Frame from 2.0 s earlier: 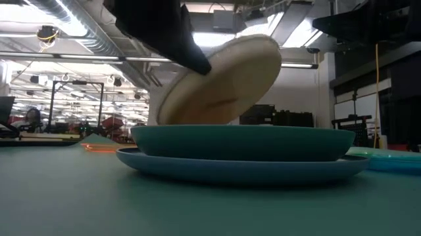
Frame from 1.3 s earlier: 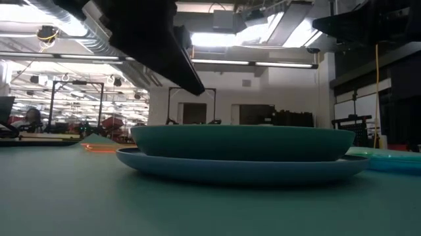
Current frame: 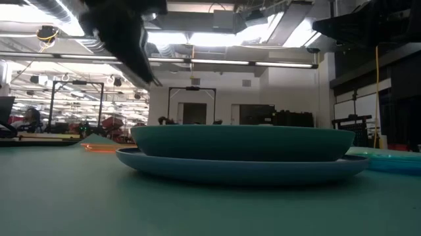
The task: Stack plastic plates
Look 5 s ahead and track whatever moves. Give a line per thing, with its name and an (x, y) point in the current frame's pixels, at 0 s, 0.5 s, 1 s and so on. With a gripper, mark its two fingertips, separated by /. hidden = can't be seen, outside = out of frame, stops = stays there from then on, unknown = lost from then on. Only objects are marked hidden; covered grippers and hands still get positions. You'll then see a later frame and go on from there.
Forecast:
translucent orange plate: (112, 147) (112, 147) (112, 147) (112, 147) (110, 147) (112, 145) (127, 138) (156, 119) (181, 93) (201, 84) (220, 93)
robot's left gripper: (152, 80)/(150, 81) (132, 119)/(131, 121) (113, 138)/(112, 141) (107, 147)/(106, 150) (106, 151)/(106, 152) (108, 151)/(108, 151) (122, 139)/(122, 139) (145, 113)/(145, 113) (163, 81)/(162, 81) (183, 55)/(182, 55) (205, 64)/(205, 64)

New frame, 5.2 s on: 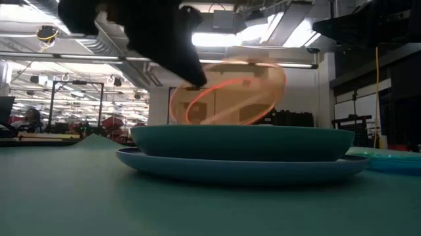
translucent orange plate: (228, 97) (226, 112) (228, 121) hidden hidden hidden hidden hidden hidden hidden hidden
robot's left gripper: (203, 83)/(203, 83) (197, 105)/(196, 105) (197, 109)/(192, 110) (194, 81)/(188, 80) (193, 84)/(187, 83) (178, 50)/(174, 45) (163, 54)/(159, 50) (170, 55)/(166, 51) (178, 60)/(176, 58) stops
robot's right gripper: (316, 27)/(316, 27) (316, 27)/(316, 28) (316, 27)/(316, 27) (316, 27)/(316, 27) (316, 28)/(316, 28) (313, 35)/(313, 35) (309, 55)/(309, 55) (297, 89)/(297, 89) (299, 115)/(299, 115) (310, 140)/(314, 139) (317, 154)/(325, 150)

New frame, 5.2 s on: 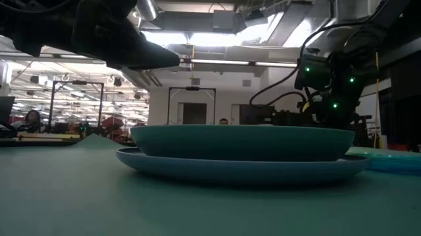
translucent green plate: (339, 155) (339, 155) hidden hidden hidden (246, 91) (235, 82) (226, 95) (225, 106) (224, 116) hidden
robot's right gripper: (318, 157)/(325, 153) (323, 154)/(323, 154) (320, 154)/(320, 154) (289, 126)/(289, 126) (270, 96)/(270, 96) (262, 75)/(262, 75) (268, 50)/(268, 50) (260, 83)/(260, 83) (259, 93)/(259, 93) (255, 101)/(255, 101) (257, 122)/(249, 120)

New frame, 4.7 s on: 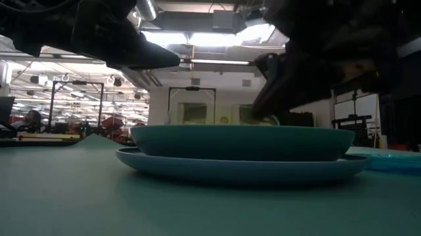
translucent teal plate: (395, 161) (395, 161) (395, 161) (395, 161) (395, 161) (394, 160) (394, 158) (394, 154) (393, 147) (394, 156) (396, 161)
translucent blue plate: (396, 164) (396, 164) (396, 164) (396, 164) (396, 164) (396, 164) (396, 162) (396, 158) (395, 152) (396, 160) (397, 164)
robot's right gripper: (253, 114)/(252, 114) (262, 102)/(253, 102) (357, 97)/(342, 102) (406, 116)/(389, 119) (407, 154)/(396, 153) (420, 176)/(407, 173) (413, 171)/(412, 171) (414, 163)/(414, 163) (400, 145)/(400, 145) (406, 146)/(397, 145) (372, 120)/(368, 116)

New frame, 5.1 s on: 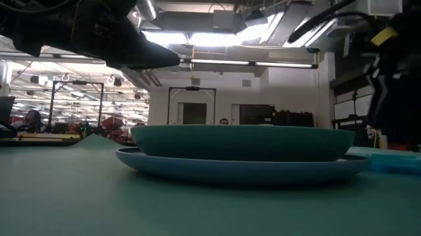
translucent teal plate: (397, 161) (397, 161) (392, 151) (388, 142) (389, 148) (393, 155) (398, 152) (398, 151) (395, 153) stops
translucent blue plate: (397, 165) (397, 165) (394, 156) (390, 148) (394, 154) (400, 163) (407, 164) (409, 167) stops
robot's right gripper: (375, 128)/(370, 124) outside/(418, 140) (396, 162)/(397, 157) (396, 166)/(396, 163) (396, 160)/(396, 160) (383, 143)/(383, 143) (401, 142)/(401, 142) (392, 143)/(392, 143) (376, 138)/(376, 138) (396, 135)/(391, 133) outside/(408, 98)

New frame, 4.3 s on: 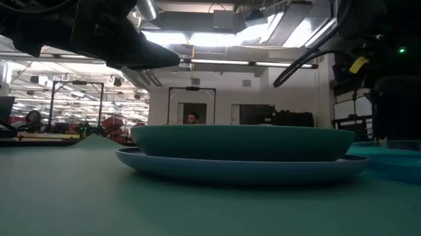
translucent teal plate: (395, 154) (395, 154) (395, 154) (395, 154) (372, 130) (348, 106) (322, 88) (289, 97) (256, 105) (228, 113) (223, 119)
robot's right gripper: (378, 140)/(377, 137) (404, 101)/(390, 105) outside/(405, 127) outside/(400, 146) (406, 158)/(401, 155) (389, 118)/(388, 118) (345, 80)/(345, 80) (303, 77)/(303, 77) (275, 97)/(275, 97) (257, 107)/(257, 107) (248, 119)/(248, 118)

